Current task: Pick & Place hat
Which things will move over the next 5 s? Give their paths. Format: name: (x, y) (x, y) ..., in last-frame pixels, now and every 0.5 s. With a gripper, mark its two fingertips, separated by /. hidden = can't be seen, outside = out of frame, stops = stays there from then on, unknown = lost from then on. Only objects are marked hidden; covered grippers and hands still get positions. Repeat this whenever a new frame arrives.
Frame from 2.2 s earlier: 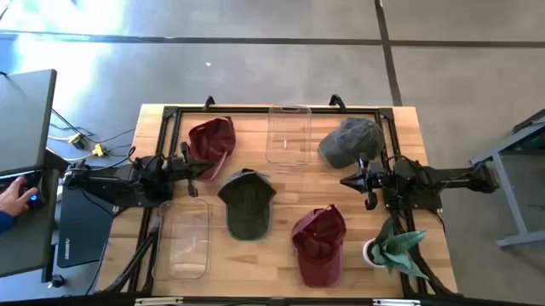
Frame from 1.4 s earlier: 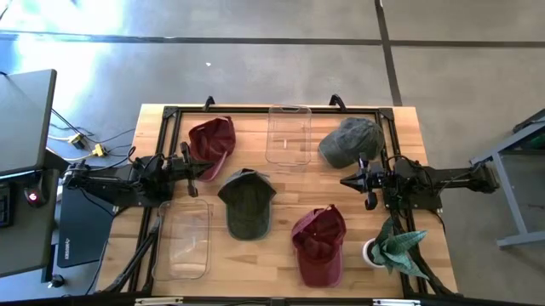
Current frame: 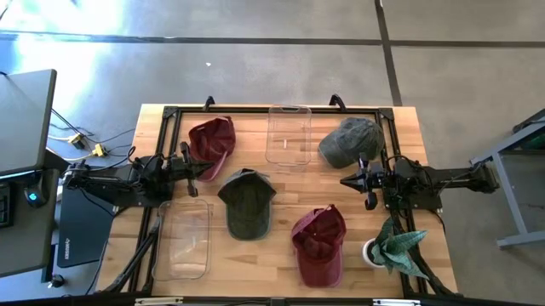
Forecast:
maroon baseball cap: (318, 246) (318, 246) (318, 246) (318, 246) (318, 246) (317, 230) (315, 204) (320, 194) (321, 216) (317, 217) (317, 219)
robot's right gripper: (340, 182)/(340, 181) (353, 159)/(353, 158) (320, 182)/(320, 182) (306, 225)/(312, 222) (303, 217)/(317, 218) (303, 211)/(309, 211) (306, 211)/(306, 210) (317, 200)/(317, 199) (314, 241)/(314, 230) (318, 243)/(321, 230) (301, 246)/(302, 244)

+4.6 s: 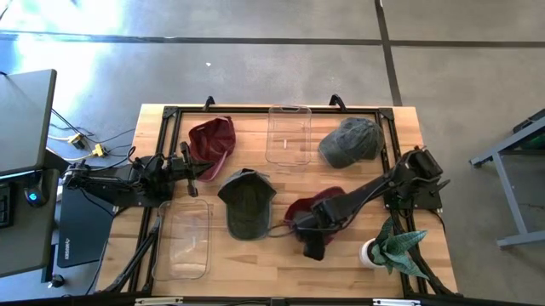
maroon baseball cap: (316, 217) (318, 219) (317, 220) (317, 221) (329, 230) (329, 230) (328, 229) (327, 229) (328, 230) (323, 229) (308, 230)
robot's right gripper: (312, 242)/(315, 230) (309, 253)/(309, 252) (312, 231)/(314, 226) (298, 239)/(299, 235) (325, 245)/(324, 244) (333, 238)/(333, 238) (302, 245)/(307, 236) (291, 232)/(299, 227) (297, 236)/(304, 232) (291, 232)/(292, 231) (278, 248)/(279, 247)

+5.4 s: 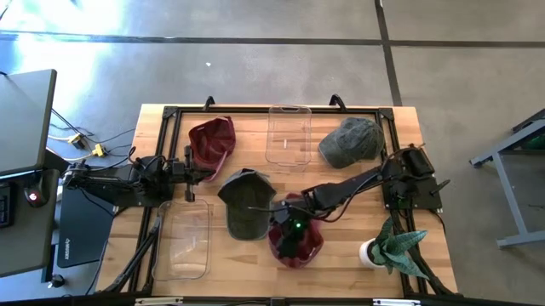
maroon baseball cap: (295, 232) (298, 222) (301, 211) (305, 207) (316, 208) (332, 210) (331, 211) (329, 207) (316, 206) (305, 206) (302, 206)
robot's right gripper: (282, 259)/(285, 251) (290, 265)/(291, 261) (301, 205)/(302, 205) (310, 195)/(313, 190) (306, 216)/(308, 213) (336, 216)/(336, 216) (319, 241)/(325, 230) (308, 226)/(316, 221) (300, 213)/(300, 213) (292, 220)/(296, 218) (325, 215)/(334, 210)

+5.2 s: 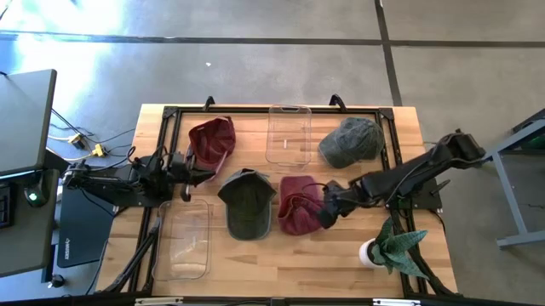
maroon baseball cap: (301, 206) (301, 207) (321, 196) (312, 200) (305, 207) (303, 213) (305, 209) (307, 210) (307, 211) (302, 207) (300, 207)
robot's left gripper: (216, 174)/(216, 174) (216, 173)/(216, 173) (215, 167)/(215, 167) (251, 184)/(251, 184) (298, 217)/(298, 217) (284, 221)/(284, 221) (280, 215)/(280, 215) (283, 210)/(283, 210) (284, 211)/(284, 211) (279, 211)/(279, 211) (258, 206)/(258, 206)
robot's right gripper: (323, 217)/(331, 211) (322, 207)/(322, 207) (336, 198)/(337, 197) (325, 201)/(325, 201) (319, 218)/(319, 218) (323, 220)/(323, 220) (327, 217)/(328, 216) (328, 227)/(331, 218) (315, 241)/(314, 231) (324, 224)/(324, 222) (309, 237)/(307, 222)

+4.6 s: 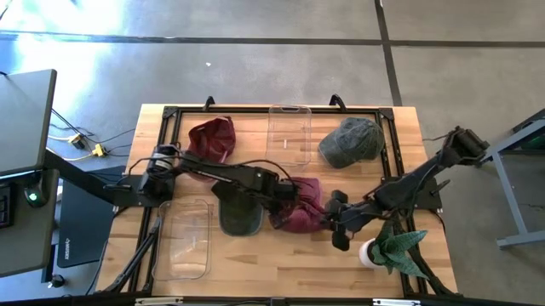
maroon baseball cap: (301, 207) (300, 207) (299, 211) (301, 212) (305, 209) (306, 212) (306, 217) (307, 220) (306, 219) (301, 224) (298, 252)
robot's left gripper: (279, 209)/(279, 209) (259, 210)/(259, 210) (278, 215)/(278, 215) (294, 212)/(294, 214) (298, 198)/(296, 215) (293, 203)/(292, 213) (292, 219)/(292, 219) (291, 211)/(291, 211) (293, 208)/(293, 208) (296, 212)/(296, 212) (293, 236)/(293, 236)
robot's right gripper: (319, 229)/(319, 225) (310, 238)/(308, 223) (310, 233)/(310, 232) (311, 225)/(311, 224) (308, 216)/(308, 215) (305, 212)/(305, 212) (306, 214)/(305, 212) (323, 215)/(319, 202) (320, 233)/(318, 220) (325, 231)/(324, 230) (331, 227)/(330, 226)

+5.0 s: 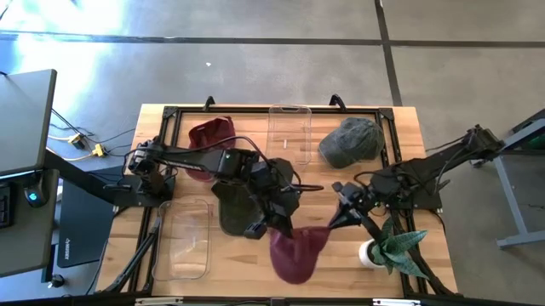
maroon baseball cap: (298, 252) (307, 218) (296, 227) (307, 229) (315, 236) (308, 209) (302, 182) (295, 157) (290, 137) (289, 132) (292, 137)
robot's left gripper: (293, 236)/(293, 236) (298, 222)/(298, 222) (298, 221)/(298, 221) (298, 216)/(298, 216) (296, 208)/(292, 220) (292, 234)/(291, 235) (284, 216)/(284, 216) (275, 142)/(275, 143) (273, 122)/(273, 122) (279, 124)/(279, 125) (280, 138)/(280, 138)
robot's right gripper: (331, 227)/(330, 226) (325, 214)/(321, 203) (310, 217)/(304, 203) (312, 225)/(311, 224) (321, 223)/(321, 223) (327, 219)/(327, 219) (318, 201)/(318, 201) (298, 139)/(298, 139) (290, 123)/(290, 123) (294, 116)/(294, 116) (297, 127)/(297, 127)

